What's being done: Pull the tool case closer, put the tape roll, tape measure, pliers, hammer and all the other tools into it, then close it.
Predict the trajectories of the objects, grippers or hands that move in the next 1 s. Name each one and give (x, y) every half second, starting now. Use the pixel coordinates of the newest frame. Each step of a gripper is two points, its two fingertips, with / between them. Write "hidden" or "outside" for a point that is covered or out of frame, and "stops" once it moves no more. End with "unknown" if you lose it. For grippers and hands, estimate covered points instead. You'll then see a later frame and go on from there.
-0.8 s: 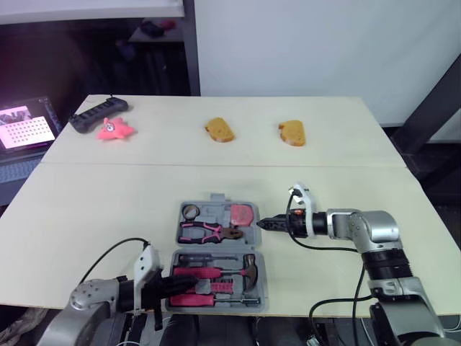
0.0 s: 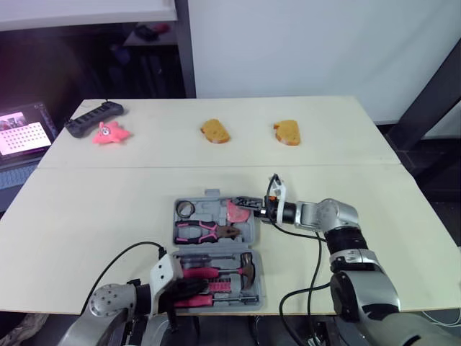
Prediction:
grey tool case: (217, 254) (213, 257) (213, 277)
black tape roll: (185, 209) (178, 215) hidden
left gripper: (208, 285)/(206, 283) (164, 259)/(162, 258) (135, 243)/(133, 242)
right gripper: (231, 200)/(236, 206) (236, 196)/(242, 203) (247, 228)/(252, 242)

